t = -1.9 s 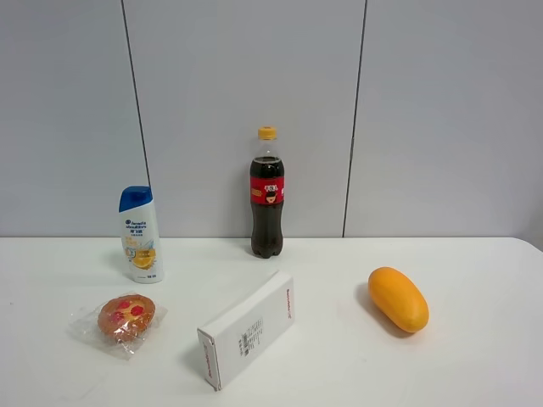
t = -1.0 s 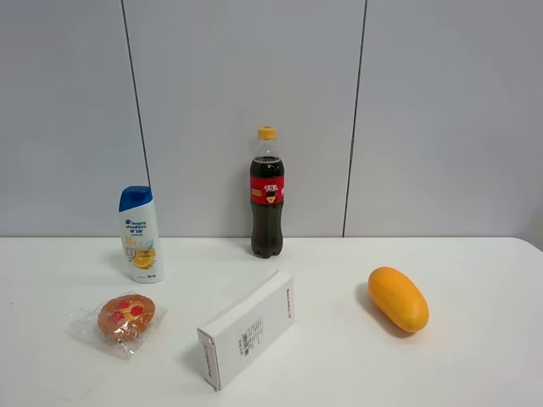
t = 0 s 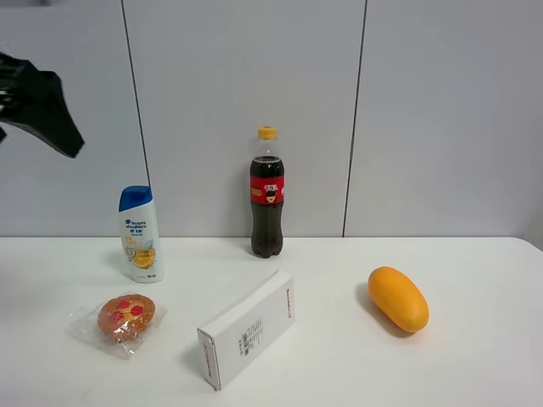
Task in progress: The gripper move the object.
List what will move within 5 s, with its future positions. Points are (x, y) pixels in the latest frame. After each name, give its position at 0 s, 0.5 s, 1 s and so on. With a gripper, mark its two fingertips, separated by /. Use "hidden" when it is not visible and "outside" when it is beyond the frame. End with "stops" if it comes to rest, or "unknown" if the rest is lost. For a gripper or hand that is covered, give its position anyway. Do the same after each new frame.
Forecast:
white cardboard box: (247, 330) (247, 330) (247, 330) (247, 330) (243, 317) (238, 301) (232, 285) (102, 225) (7, 222) (23, 273) (36, 294)
black robot gripper: (76, 154)/(2, 139) (189, 185)/(115, 171) (269, 242)/(194, 213) (295, 313)/(222, 280) (284, 315)/(226, 289) (267, 299)/(226, 281) (249, 284)/(227, 273) (125, 220)/(99, 214) (27, 210)/(7, 205) (44, 262)/(19, 256) (56, 286)/(30, 280)

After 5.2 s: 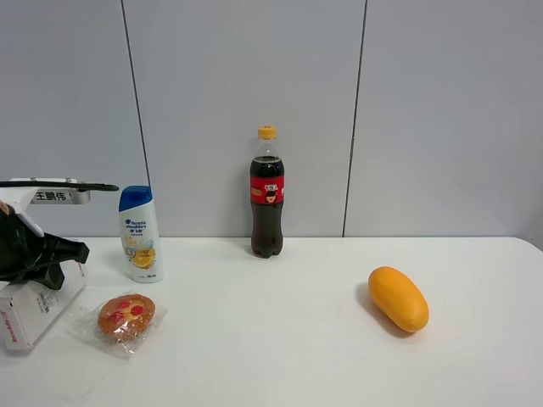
black robot gripper: (59, 289)/(32, 283) (64, 287)/(36, 282) (69, 281)/(25, 277) (77, 272)/(10, 270) (62, 212)/(0, 210) outside outside outside outside outside outside

